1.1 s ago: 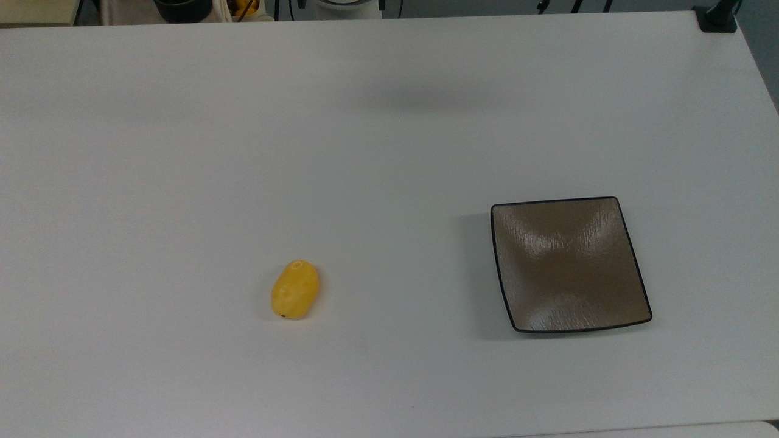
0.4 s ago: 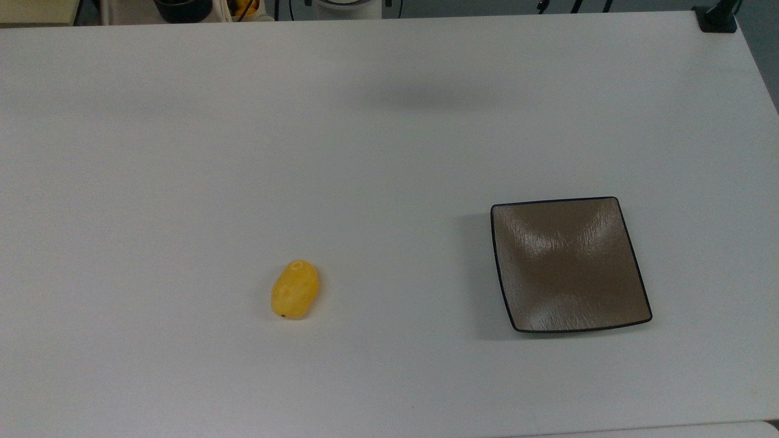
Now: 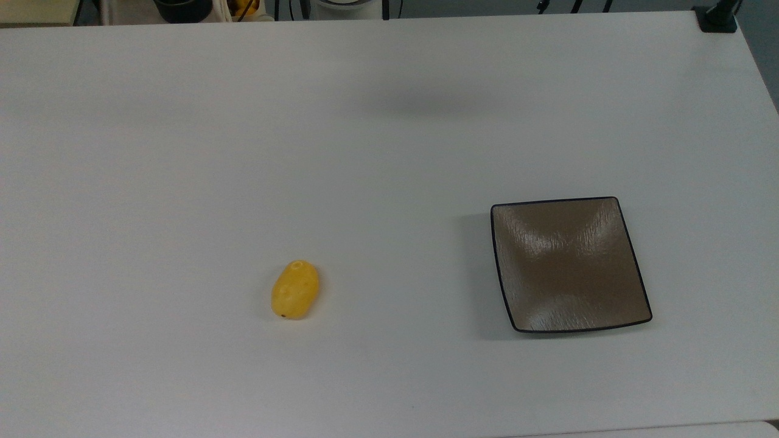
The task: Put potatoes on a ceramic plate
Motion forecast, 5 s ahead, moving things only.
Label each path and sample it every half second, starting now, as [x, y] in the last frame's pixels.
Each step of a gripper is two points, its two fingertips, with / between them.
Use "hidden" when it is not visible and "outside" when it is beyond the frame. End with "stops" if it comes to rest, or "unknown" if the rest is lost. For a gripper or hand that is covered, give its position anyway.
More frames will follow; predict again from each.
yellow potato: [296, 290] [296, 290] [296, 290] [296, 290] [296, 290] [296, 290] [295, 290] [290, 289] [296, 273] [357, 214] [450, 201]
gripper: [311, 17]/[383, 17] [303, 61]/[371, 63] [271, 116]/[341, 129] [264, 200]/[328, 217] [255, 255]/[315, 273] [261, 280]/[317, 296] [265, 287]/[317, 301] [274, 291]/[309, 301] [272, 276]/[311, 287] [336, 217]/[379, 225] [429, 203]/[473, 208]

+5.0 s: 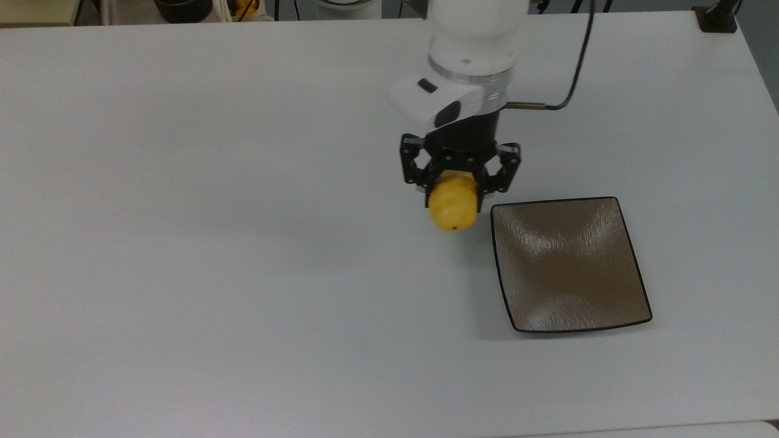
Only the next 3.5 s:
yellow potato: [453, 201] [540, 213] [558, 242] [568, 255] [567, 263] stops
gripper: [432, 203]/[476, 208] [515, 220]/[560, 218] [536, 251]/[577, 247] [546, 264]/[586, 258] [541, 260]/[598, 252] [487, 168]/[557, 168] [359, 17]/[429, 31] [319, 7]/[384, 20]

